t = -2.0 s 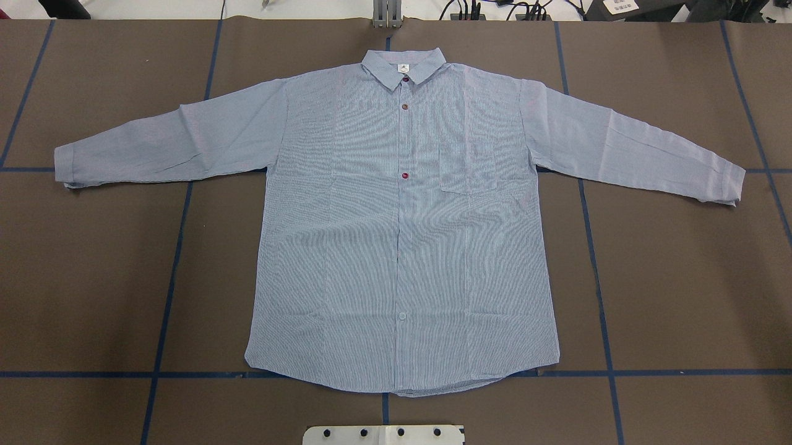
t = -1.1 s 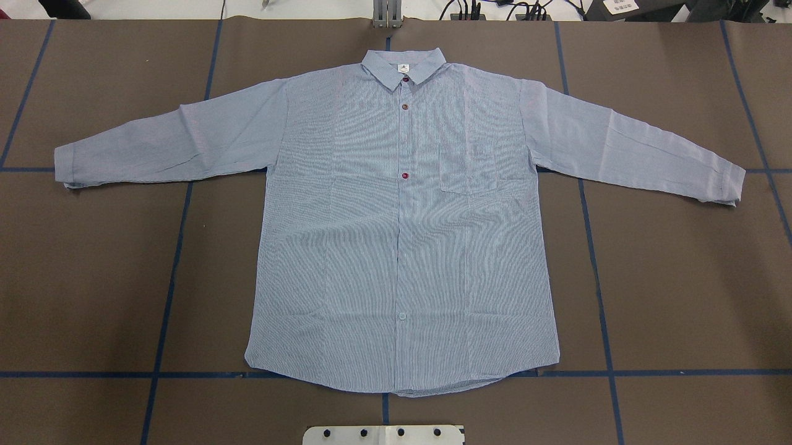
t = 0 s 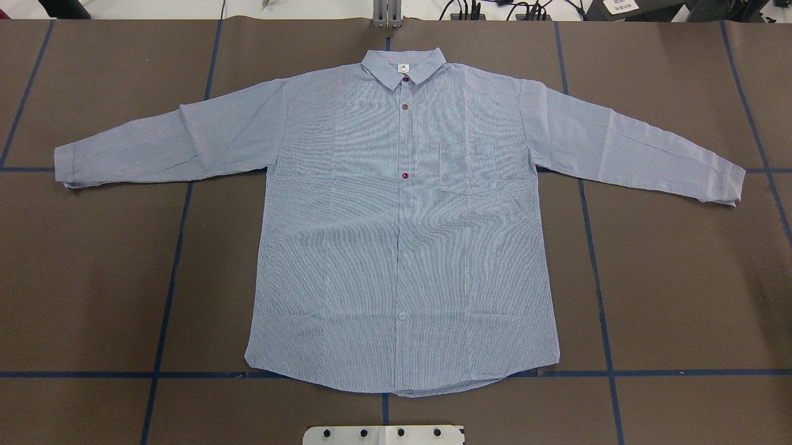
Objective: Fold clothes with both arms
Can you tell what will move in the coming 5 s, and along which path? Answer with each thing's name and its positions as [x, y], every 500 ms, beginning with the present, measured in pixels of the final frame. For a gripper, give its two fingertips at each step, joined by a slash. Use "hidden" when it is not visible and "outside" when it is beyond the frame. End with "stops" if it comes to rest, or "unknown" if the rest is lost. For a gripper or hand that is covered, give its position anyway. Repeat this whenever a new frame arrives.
robot's right gripper: outside [753, 195]/outside [729, 197]/[772, 201] [723, 196]/[765, 196] [716, 200]/[755, 200] [717, 202]/[749, 202] [720, 203]/[751, 203] [723, 204]/[752, 205] [727, 203]/[748, 204] [730, 203]/[743, 204] [737, 199]/[742, 200]

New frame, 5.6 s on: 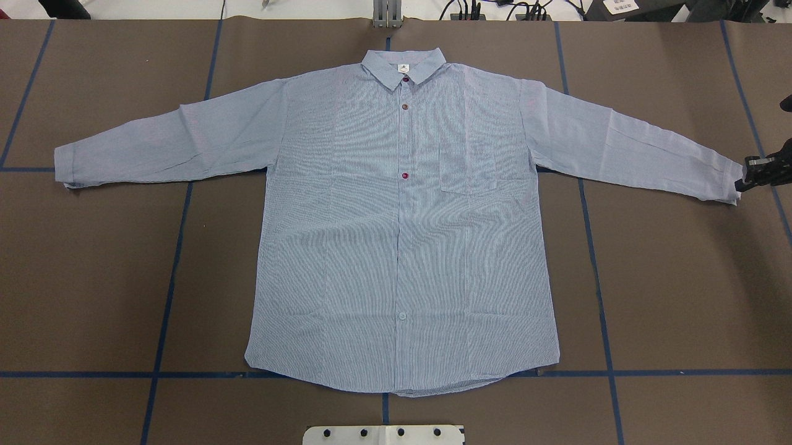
light blue striped shirt: [401, 216] [401, 216] [401, 216] [401, 216] [401, 216] [400, 216] [397, 216] [390, 217] [383, 218] stops
robot's right gripper: [738, 187]/[738, 187] [735, 188]/[748, 190] [725, 189]/[754, 192] [726, 193]/[749, 196] [729, 196]/[742, 197] [732, 194]/[732, 194] [707, 158]/[708, 158] [615, 91]/[616, 91] [480, 101]/[480, 101] [405, 122]/[405, 122] [376, 115]/[376, 115]

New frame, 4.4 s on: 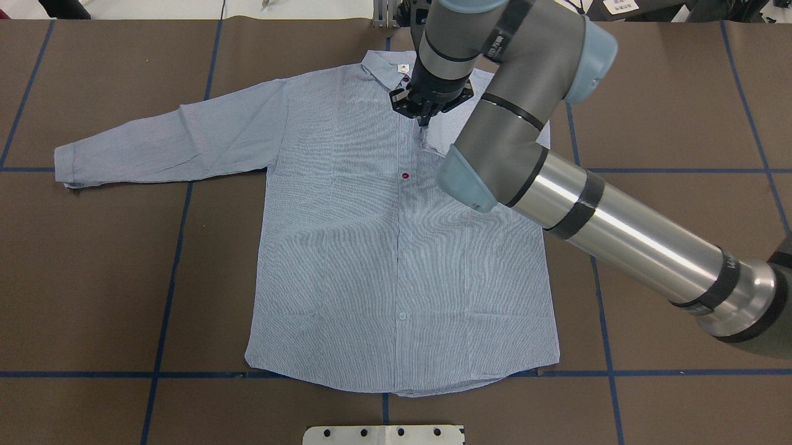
robot's left gripper: outside outside outside outside outside outside outside outside outside/[13, 141] [6, 149]/[50, 142] [30, 158]/[69, 154]
robot's right gripper: [422, 121]/[422, 121] [379, 117]/[379, 117] [364, 106]/[364, 106] [348, 115]/[348, 115] [336, 131]/[336, 131] [324, 148]/[332, 146] [300, 153]/[336, 141] [321, 136]/[368, 124] [428, 120]/[478, 111] [549, 110]/[599, 94] [582, 111]/[631, 95]

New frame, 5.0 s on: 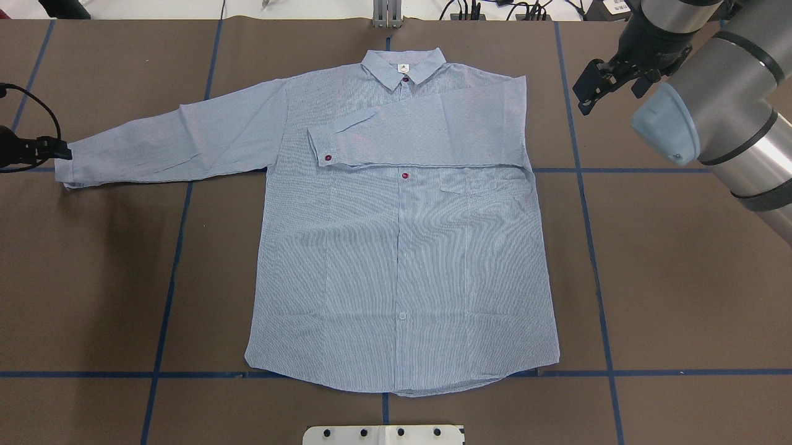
robot's left gripper: [33, 159]/[69, 155] [45, 163]/[70, 161] [44, 167]/[67, 164] [42, 169]/[62, 167] [45, 168]/[63, 166] [49, 168]/[63, 166] [56, 169]/[63, 168] [62, 166]/[63, 166] [74, 151]/[74, 151] [132, 109]/[132, 109] [258, 100]/[258, 99]
robot's right gripper: [583, 111]/[632, 95] [586, 115]/[635, 99] [584, 115]/[632, 99] [581, 117]/[630, 100] [579, 117]/[628, 101] [579, 117]/[628, 101] [580, 116]/[628, 100] [582, 114]/[631, 99] [600, 104]/[651, 91] [633, 112]/[687, 101] [668, 121]/[722, 112]

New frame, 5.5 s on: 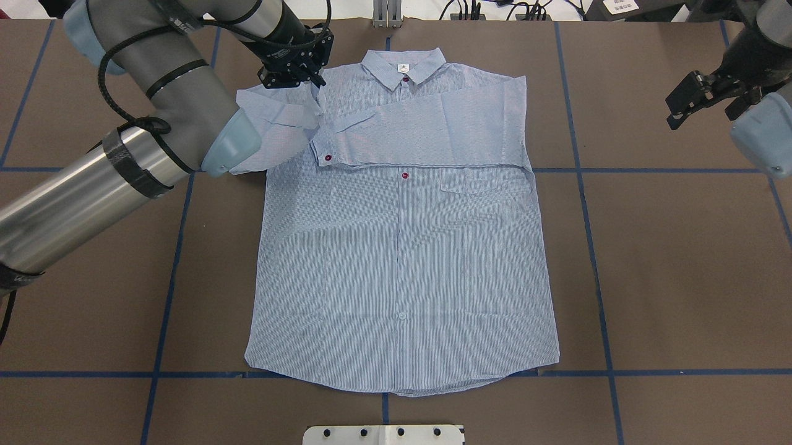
robot's left gripper: [321, 83]/[321, 83] [377, 70]/[377, 70] [406, 77]/[406, 76] [415, 93]/[415, 93] [441, 137]/[441, 137] [459, 160]/[459, 160] [474, 172]/[490, 160] [438, 177]/[477, 150] [364, 169]/[402, 140] [293, 169]/[336, 146] [262, 172]/[309, 151]
robot's right gripper: [672, 125]/[727, 116] [672, 125]/[726, 116] [670, 125]/[725, 116] [668, 126]/[723, 116] [666, 126]/[720, 117] [666, 124]/[720, 115] [666, 125]/[720, 116] [661, 125]/[715, 118] [634, 156]/[685, 153] [576, 223]/[624, 225] [575, 298]/[620, 299]

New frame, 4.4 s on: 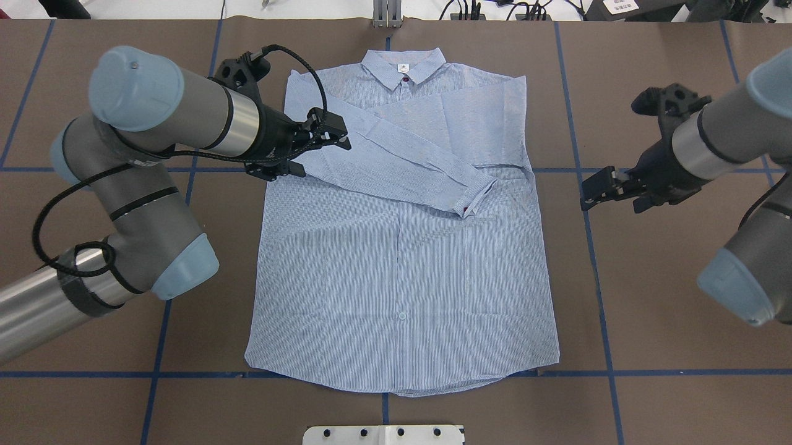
robot's left gripper: [308, 169]/[349, 144] [266, 171]/[313, 150] [253, 176]/[300, 155] [246, 179]/[293, 159] [242, 182]/[288, 161] [242, 183]/[289, 162] [241, 183]/[288, 162] [240, 183]/[287, 162] [240, 182]/[287, 161] [240, 182]/[287, 161] [228, 184]/[275, 163]
robot's right gripper: [587, 202]/[636, 204] [576, 280]/[621, 281] [555, 339]/[600, 341] [537, 359]/[585, 361] [519, 356]/[567, 359] [526, 362]/[574, 365] [530, 363]/[574, 366] [537, 364]/[574, 367] [541, 363]/[574, 366] [545, 362]/[570, 365] [555, 362]/[555, 362]

